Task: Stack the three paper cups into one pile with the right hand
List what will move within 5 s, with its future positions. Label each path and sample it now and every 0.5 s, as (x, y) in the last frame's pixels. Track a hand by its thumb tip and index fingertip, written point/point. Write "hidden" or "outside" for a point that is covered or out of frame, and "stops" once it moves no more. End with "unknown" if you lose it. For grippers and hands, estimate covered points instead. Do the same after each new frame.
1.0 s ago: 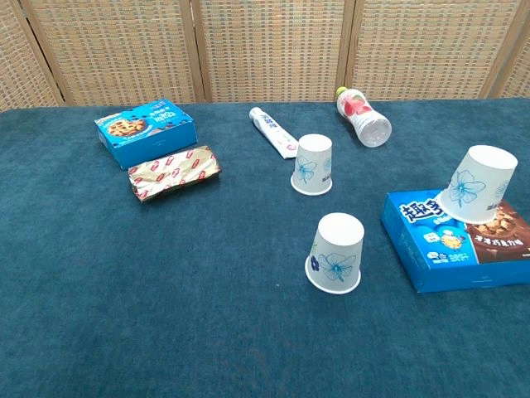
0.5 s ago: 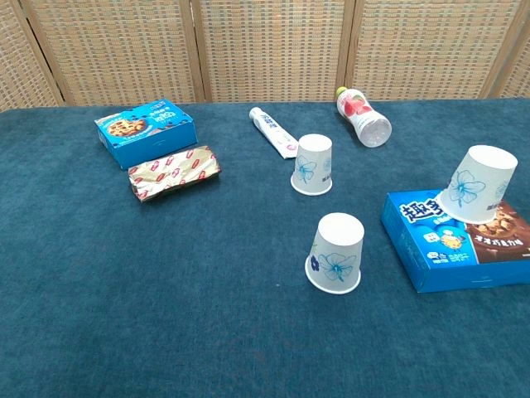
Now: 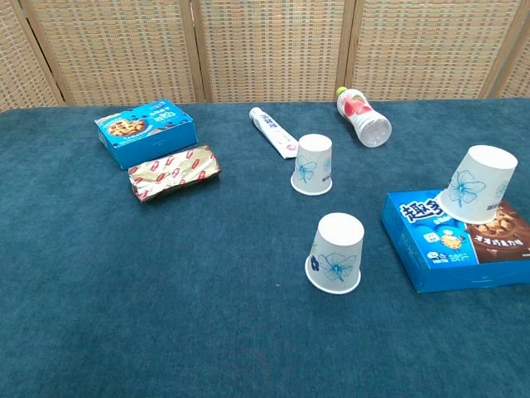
white paper cup with blue flower: (478, 184) (478, 184) (477, 184) (471, 173) (412, 123) (342, 114) (325, 115) (322, 120) (315, 145) (313, 161) (313, 161)
black and silver robot hand: outside (492, 182)/(466, 122) (490, 182)/(469, 138) (484, 171)/(465, 139) (421, 122)/(403, 88) (344, 111)/(333, 80) (324, 111)/(317, 83) (320, 115)/(315, 88) (322, 140)/(305, 86) (331, 161)/(291, 80) (350, 271)/(283, 197)

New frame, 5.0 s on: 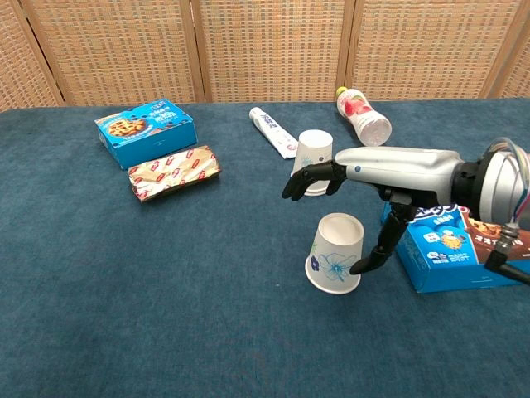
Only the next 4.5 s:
white paper cup with blue flower: (335, 254) (335, 254) (333, 247) (325, 174) (345, 109) (339, 113) (324, 117) (314, 150) (313, 157) (313, 157)
black and silver robot hand: (350, 271)/(283, 197) (361, 269)/(305, 211) (350, 254)/(317, 210) (340, 178)/(318, 136) (351, 109)/(346, 73) (344, 113)/(339, 80) (327, 116)/(324, 83) (331, 120)/(314, 58) (357, 104)/(331, 13) outside

